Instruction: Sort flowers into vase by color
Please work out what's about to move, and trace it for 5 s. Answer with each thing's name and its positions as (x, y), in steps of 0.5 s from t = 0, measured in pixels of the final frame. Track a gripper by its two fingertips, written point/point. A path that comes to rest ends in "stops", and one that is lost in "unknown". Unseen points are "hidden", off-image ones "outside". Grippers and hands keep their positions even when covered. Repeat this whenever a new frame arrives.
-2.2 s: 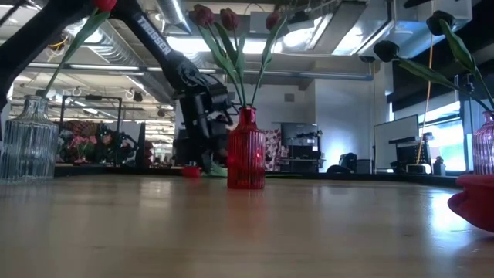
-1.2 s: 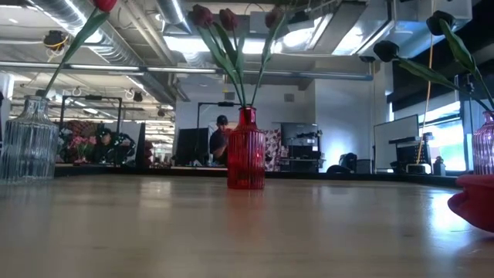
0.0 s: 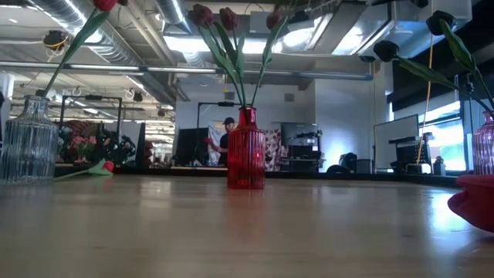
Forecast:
red tulip: (93, 170) (93, 170) (93, 170) (93, 170) (105, 164) (122, 121) (142, 37) hidden hidden (38, 34) (56, 38)
robot's left gripper: (126, 6)/(126, 6) (128, 76)/(129, 76) (108, 129)/(121, 130) (88, 161)/(103, 164) (97, 170)/(108, 173) (116, 160)/(117, 160) (164, 56)/(164, 55) outside outside outside outside
robot's right gripper: outside/(370, 6) outside outside outside outside outside outside outside outside outside outside

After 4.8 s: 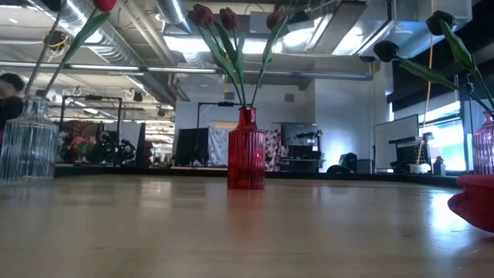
red tulip: (46, 42) (71, 32) (63, 40) (51, 45) (35, 40) (63, 49) (66, 51) (70, 52) stops
red tulip: (76, 45) (74, 44) (67, 39) (73, 43) stops
robot's right gripper: outside outside outside outside outside outside outside outside outside/(385, 3) outside outside

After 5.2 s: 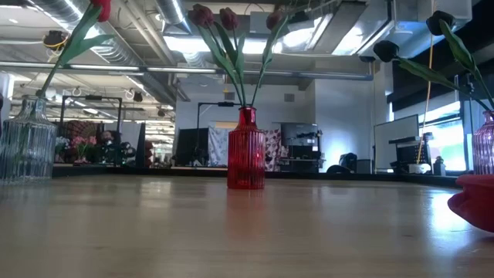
red tulip: (474, 202) (474, 202) (474, 202) (474, 202) (473, 201) (451, 149) (409, 46) hidden hidden hidden hidden
black tulip: (460, 53) (460, 53) (460, 53) (460, 53) (460, 53) (464, 51) (471, 48) stops
robot's right gripper: outside outside outside outside outside outside (330, 21)/(330, 23) outside outside outside outside

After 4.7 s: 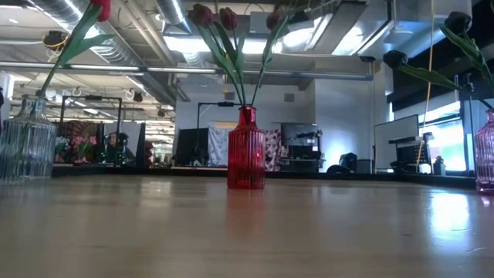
red tulip: (71, 53) (71, 53) (71, 53) (71, 53) (71, 53) (71, 53) (69, 51) (61, 45) (54, 39) stops
red tulip: (73, 42) (73, 42) (73, 42) (73, 42) (73, 42) (73, 42) (68, 41) (52, 39) (35, 38) (29, 37) (29, 37)
red tulip: hidden hidden hidden hidden (54, 17) (50, 31) (49, 44) (38, 43) (26, 41) (17, 39) (9, 36)
clear ribbed glass vase: (28, 143) (28, 143) (28, 143) (28, 143) (28, 143) (28, 143) (26, 142) (21, 141) (16, 140) stops
robot's left gripper: outside outside outside outside outside outside outside outside outside (33, 1)/outside outside

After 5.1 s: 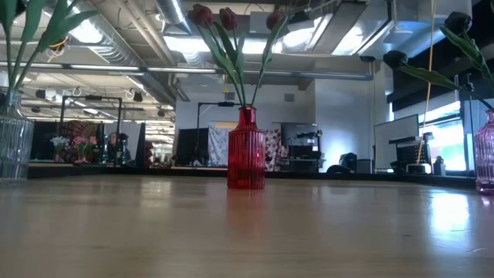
robot's left gripper: outside (2, 7)/outside (15, 6)/outside outside outside outside outside outside outside (97, 17)/(97, 17) (84, 55)/(84, 55)

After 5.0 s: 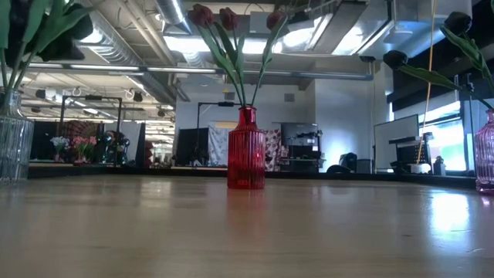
red tulip: (46, 34) (48, 36) (52, 32) (66, 32) (85, 40) stops
red tulip: (28, 36) (25, 36) (36, 34) (55, 35) (79, 40) stops
red tulip: (3, 37) (2, 42) (4, 45) (23, 37) (62, 40) stops
clear ribbed glass vase: (14, 139) (14, 139) (18, 137) (34, 137) (63, 138) stops
black tulip: (431, 76) (431, 76) (431, 76) (431, 76) (431, 76) (431, 76) (431, 75) (433, 72) (441, 66) (447, 55) (452, 45)
black tulip: (471, 48) (471, 48) (471, 48) (471, 48) (471, 48) (470, 48) (469, 48) (471, 47) (475, 47) (472, 41) (469, 36)
robot's left gripper: (84, 55)/(84, 55) (77, 67)/(77, 67) (76, 74)/(76, 74) (78, 87)/(78, 87) (87, 81)/(87, 81) (119, 78)/(119, 78) (124, 65)/(124, 65) (124, 66)/(124, 66) (121, 71)/(121, 71) (120, 75)/(120, 75) (120, 75)/(120, 75)

